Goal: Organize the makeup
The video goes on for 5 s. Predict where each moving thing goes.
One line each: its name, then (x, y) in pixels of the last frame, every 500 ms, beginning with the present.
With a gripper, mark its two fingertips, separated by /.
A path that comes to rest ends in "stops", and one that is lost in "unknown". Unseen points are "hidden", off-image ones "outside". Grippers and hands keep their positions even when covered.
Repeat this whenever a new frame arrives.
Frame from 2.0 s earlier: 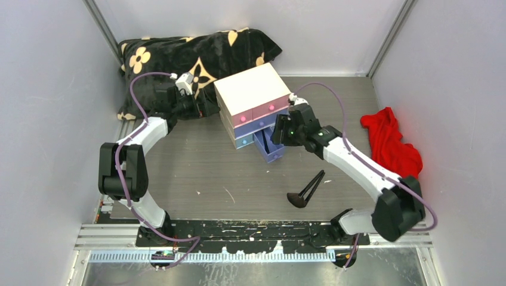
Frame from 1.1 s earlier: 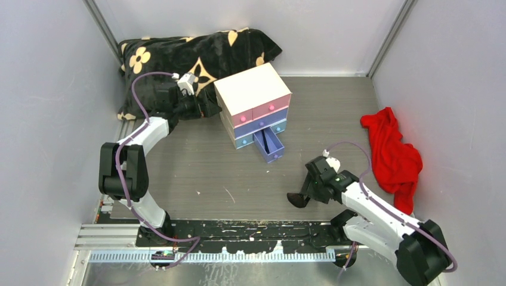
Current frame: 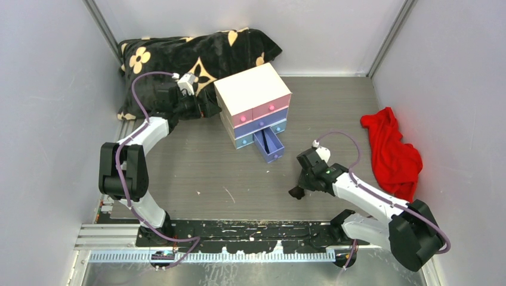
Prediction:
black fan makeup brush: (304, 184) (303, 182) (303, 181) (303, 176) (277, 164) (256, 167) (254, 171) stops
robot's right gripper: (299, 183)/(303, 185) (298, 182)/(307, 184) (300, 183)/(307, 184) (301, 180)/(304, 181) (281, 156)/(282, 156) (275, 159)/(285, 159) (283, 154)/(306, 148) (266, 171)/(285, 158) (250, 182)/(265, 168) (246, 184)/(259, 172) (247, 180)/(259, 171)

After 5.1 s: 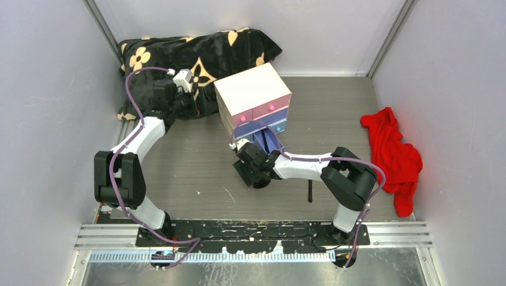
black fan makeup brush: (254, 171) (257, 173) (264, 177) (271, 152) (278, 150) (282, 154) (281, 152) (279, 148) (276, 144) (272, 140) (270, 138)
robot's right gripper: (247, 180)/(258, 171) (249, 179)/(258, 172) (259, 180)/(261, 179) (270, 155)/(273, 153) (277, 158)/(280, 157) (281, 161)/(284, 160) (278, 155)/(281, 154) (276, 153)/(279, 152) (272, 148)/(275, 147) (268, 144)/(271, 144) (263, 139)/(273, 137)

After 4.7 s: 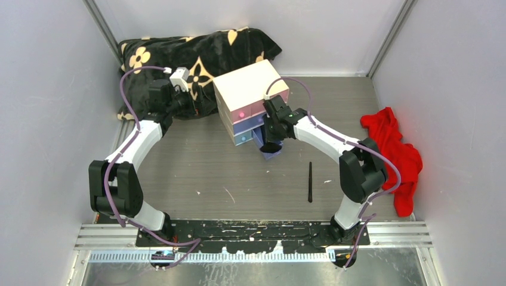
thin black makeup brush: (310, 182) (310, 182) (310, 182) (310, 182) (310, 182) (310, 182) (308, 181) (295, 162) (278, 153) (270, 147) (270, 143)
robot's right gripper: (267, 140)/(270, 140) (261, 139)/(276, 137) (272, 142)/(288, 139) (295, 171)/(312, 172) (301, 188)/(317, 191) (304, 191)/(314, 194) (305, 190)/(306, 190) (293, 172)/(295, 172) (272, 158)/(274, 158) (266, 151)/(268, 151) (269, 151)/(271, 151)

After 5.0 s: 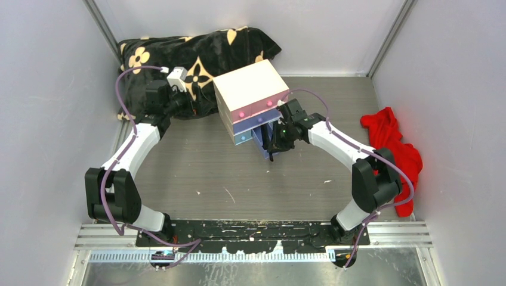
robot's left gripper: (195, 101)/(213, 103) (195, 101)/(213, 104) (194, 100)/(212, 102) (194, 100)/(212, 102) (194, 100)/(212, 103) (193, 100)/(212, 103) (194, 100)/(212, 103) (196, 99)/(214, 101) (197, 83)/(215, 85) (200, 70)/(216, 70) (209, 71)/(222, 69)
robot's right gripper: (269, 151)/(271, 151) (269, 154)/(271, 154) (267, 149)/(269, 149) (266, 143)/(267, 143) (262, 138)/(272, 142) (265, 126)/(285, 129) (282, 149)/(303, 147) (282, 156)/(302, 154) (286, 155)/(302, 155) (294, 159)/(294, 159) (289, 156)/(289, 156)

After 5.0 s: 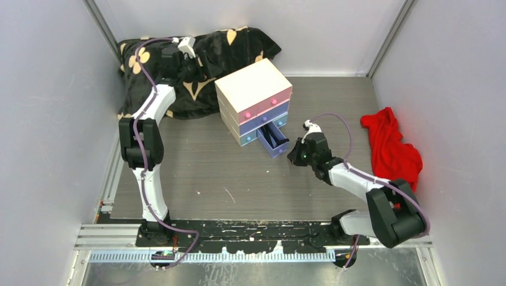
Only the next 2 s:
small purple drawer: (273, 140) (274, 140) (269, 133) (262, 127) (263, 129)
robot's left gripper: (209, 71)/(223, 69) (217, 77)/(229, 75) (218, 77)/(230, 77) (218, 78)/(230, 78) (215, 82)/(230, 83)
robot's right gripper: (289, 156)/(289, 156) (285, 148)/(285, 148) (279, 136)/(279, 136) (267, 132)/(268, 132) (265, 135)/(283, 134)

